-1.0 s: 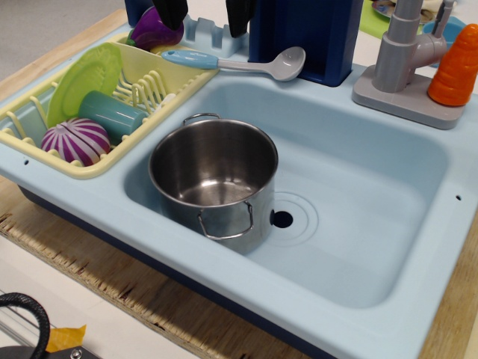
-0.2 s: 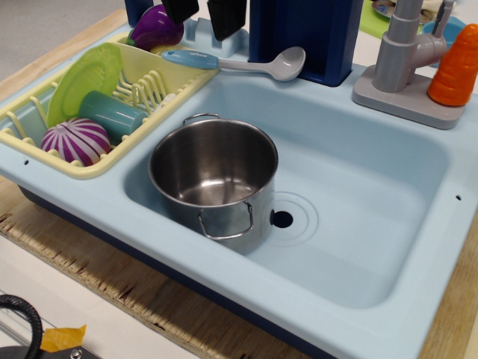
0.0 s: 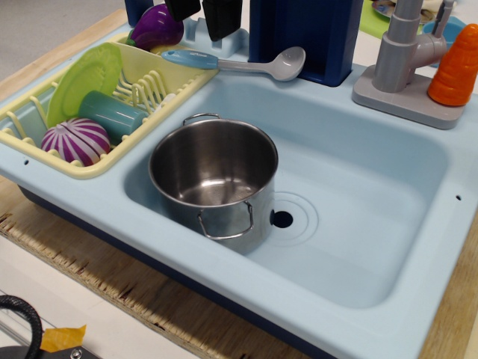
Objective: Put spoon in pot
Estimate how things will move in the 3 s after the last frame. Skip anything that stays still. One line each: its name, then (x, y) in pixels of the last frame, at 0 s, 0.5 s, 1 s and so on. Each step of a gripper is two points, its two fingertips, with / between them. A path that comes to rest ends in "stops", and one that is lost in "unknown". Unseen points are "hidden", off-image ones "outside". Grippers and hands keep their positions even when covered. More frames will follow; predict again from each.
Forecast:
gray spoon with blue handle: (235, 64) (235, 64) (229, 40) (186, 57) (183, 60) (184, 31) (196, 15)
green plastic plate: (84, 87) (84, 87) (84, 87) (82, 91) (72, 106) stops
black robot gripper: (181, 20)/(217, 39) (181, 34)/(213, 59) (183, 58)/(210, 82) (192, 54)/(210, 73) (195, 52)/(206, 63) (199, 19)/(209, 28) (211, 0)/(221, 4)

